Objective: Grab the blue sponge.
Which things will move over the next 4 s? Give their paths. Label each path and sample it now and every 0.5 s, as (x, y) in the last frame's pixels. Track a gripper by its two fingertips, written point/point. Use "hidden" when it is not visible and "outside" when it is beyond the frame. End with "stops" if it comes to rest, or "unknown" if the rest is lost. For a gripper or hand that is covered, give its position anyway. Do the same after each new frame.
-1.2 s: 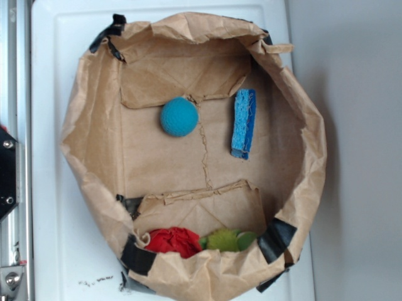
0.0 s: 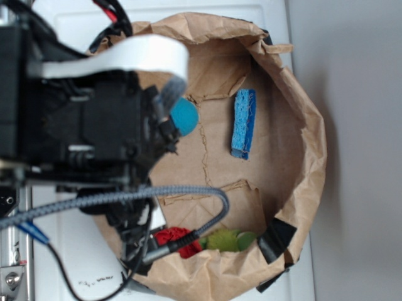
blue sponge: (244, 124) (244, 124) (244, 124) hidden hidden (244, 124) (247, 124) (251, 123) (252, 122)
black robot gripper: (129, 129)/(116, 191) (111, 132)/(107, 190) (119, 129)/(126, 182) (179, 118)/(190, 166) (236, 110)/(251, 150) (242, 114)/(262, 152) (242, 117)/(268, 146) (241, 120)/(271, 139) (239, 121)/(264, 133)

